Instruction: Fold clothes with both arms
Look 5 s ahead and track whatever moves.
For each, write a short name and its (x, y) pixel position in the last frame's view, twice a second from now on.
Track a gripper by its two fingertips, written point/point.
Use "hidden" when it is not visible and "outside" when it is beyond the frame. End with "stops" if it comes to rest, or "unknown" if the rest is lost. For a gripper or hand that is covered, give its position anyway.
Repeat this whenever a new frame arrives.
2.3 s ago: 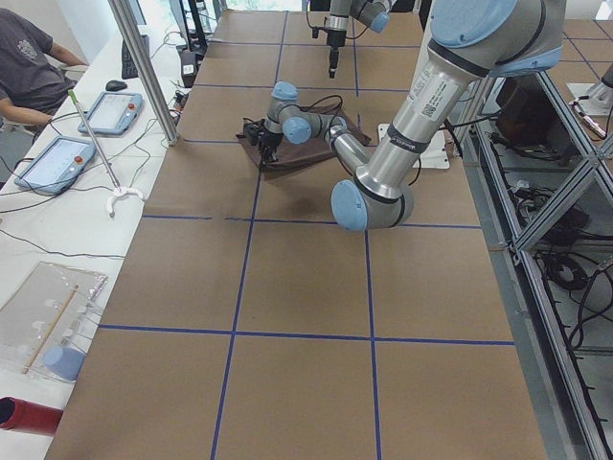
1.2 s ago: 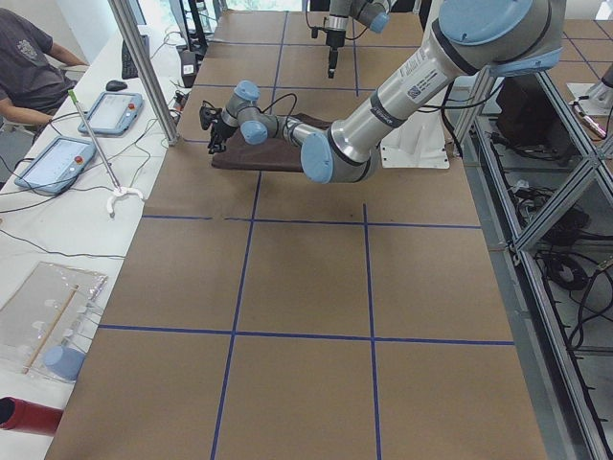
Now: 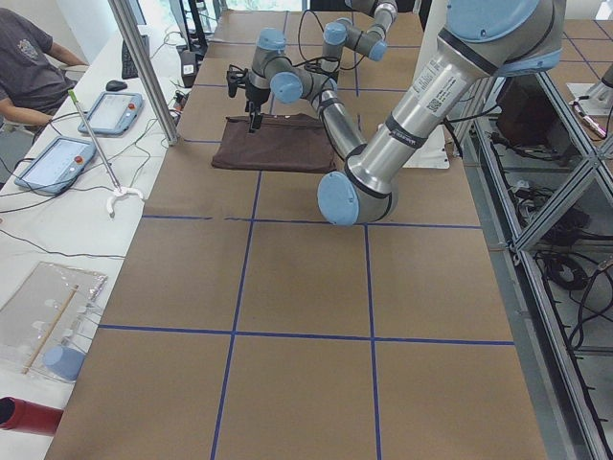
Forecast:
robot's left gripper: (250, 133)/(247, 114) (256, 135)/(253, 116) (258, 137)/(255, 119) (259, 138)/(256, 119) (260, 139)/(257, 120) (261, 140)/(258, 121) (263, 140)/(260, 122) (265, 141)/(262, 122) (273, 145)/(269, 127) (318, 159)/(307, 141) (344, 167)/(331, 153)
robot's right gripper: (325, 114)/(324, 103) (326, 126)/(326, 113) (328, 130)/(327, 116) (329, 131)/(328, 116) (330, 129)/(329, 114) (329, 126)/(328, 110) (325, 122)/(324, 106) (317, 113)/(316, 96) (310, 108)/(308, 93) (312, 101)/(310, 88) (313, 98)/(311, 86)

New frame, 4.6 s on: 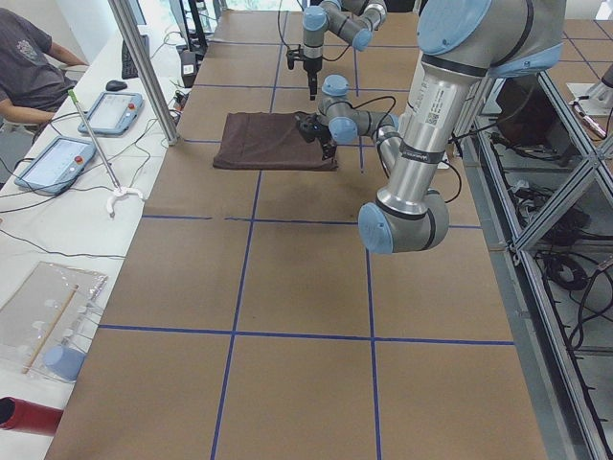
robot's left gripper: (323, 160)/(312, 143) (345, 167)/(332, 154) (341, 170)/(328, 157) (338, 173)/(326, 161) (337, 170)/(327, 160) (332, 165)/(332, 164) (333, 161)/(333, 160) stops
robot's right gripper: (313, 101)/(311, 88) (313, 98)/(311, 86) (311, 97)/(310, 86) (311, 97)/(310, 85) (311, 96)/(309, 85) (311, 96)/(310, 84) (312, 97)/(312, 86) (323, 111)/(331, 102) (327, 124)/(338, 115) (328, 128)/(341, 120) (327, 136)/(342, 128)

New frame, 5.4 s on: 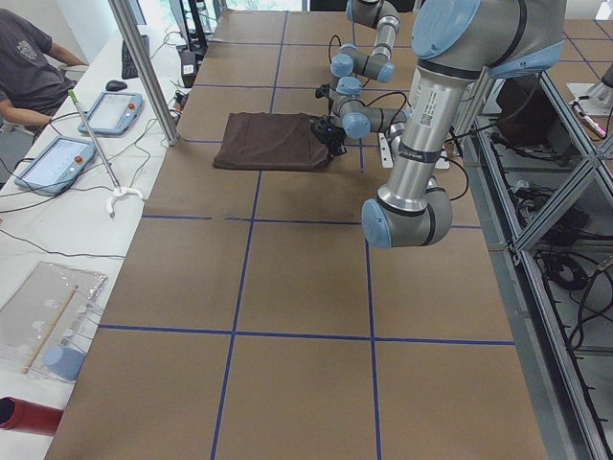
dark brown shirt: (276, 142) (276, 142) (277, 142) (278, 142) (278, 142) (280, 142) (289, 144) (292, 146) (285, 147) (276, 149) (265, 152)
robot's left gripper: (330, 160)/(329, 159) (330, 160)/(329, 159) (329, 160)/(329, 159) (329, 160)/(329, 159) (329, 159)/(329, 158) (330, 157)/(329, 157) (347, 147)/(347, 146) (351, 143)/(351, 142) (318, 137)/(317, 136) (287, 143)/(287, 142) (251, 147)/(250, 147)
robot's right gripper: (327, 136)/(342, 128) (328, 136)/(342, 128) (331, 136)/(340, 130) (332, 136)/(340, 131) (334, 134)/(335, 134) (334, 131)/(334, 131) (342, 124)/(343, 124) (345, 123)/(345, 123) (319, 113)/(319, 113) (291, 119)/(291, 119) (262, 125)/(263, 125)

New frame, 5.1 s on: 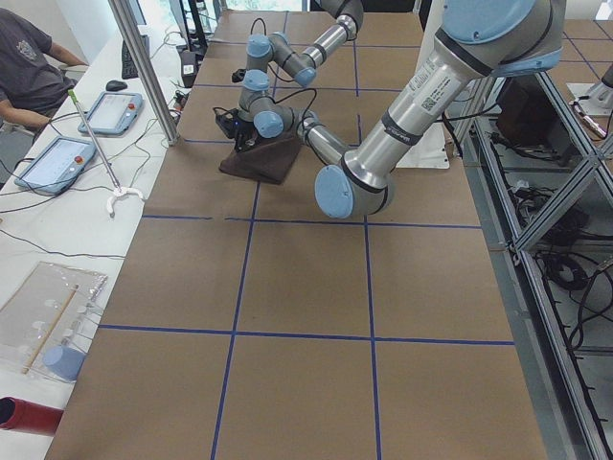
robot's left gripper: (240, 150)/(239, 150) (217, 154)/(206, 139) (217, 152)/(205, 133) (221, 151)/(209, 133) (221, 163)/(210, 143) (216, 171)/(207, 150) (216, 169)/(207, 148) (216, 167)/(207, 146) stops
robot's right gripper: (254, 124)/(255, 124) (232, 117)/(240, 113) (232, 119)/(246, 111) (248, 128)/(258, 116) (253, 131)/(260, 117) (256, 134)/(263, 120) (258, 133)/(263, 118) (253, 123)/(257, 107) (245, 110)/(248, 94) (254, 120)/(258, 107) (264, 125)/(267, 114)

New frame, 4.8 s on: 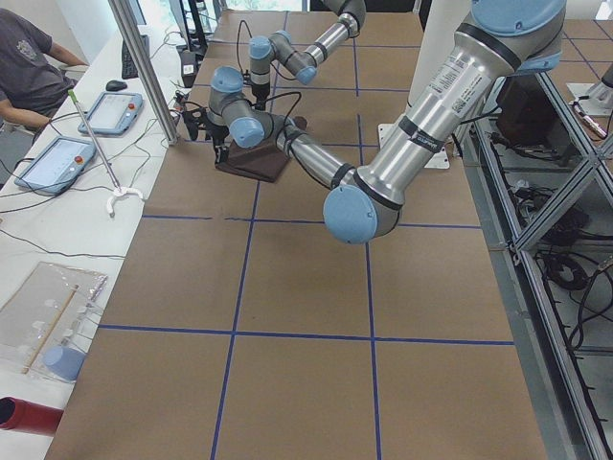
robot's left gripper: (217, 163)/(209, 141) (217, 164)/(209, 142) (217, 164)/(209, 142) (218, 163)/(209, 142) (218, 163)/(210, 141) (218, 161)/(210, 139) (218, 160)/(210, 138) (213, 174)/(209, 152) (194, 228)/(201, 203) (189, 299)/(210, 272) (214, 339)/(237, 310)
robot's right gripper: (261, 123)/(264, 111) (268, 128)/(270, 118) (270, 128)/(271, 123) (271, 127)/(271, 124) (268, 123)/(268, 122) (259, 113)/(259, 113) (256, 110)/(257, 108) (245, 85)/(247, 76) (257, 37)/(257, 28) (293, 6)/outside (317, 5)/outside

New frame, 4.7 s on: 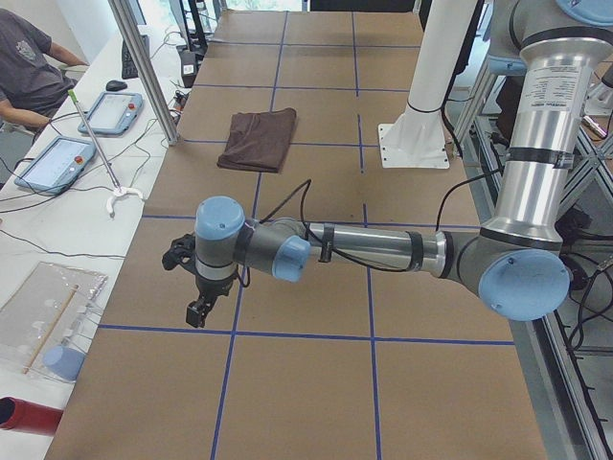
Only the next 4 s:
robot's left gripper: (200, 323)/(223, 295) (218, 345)/(240, 316) (235, 338)/(249, 306) (244, 339)/(256, 306) stops
robot's right gripper: (307, 3)/outside (318, 5)/outside (318, 5)/outside (319, 5)/outside (317, 5)/outside (315, 5)/outside (309, 9)/(310, 3) stops

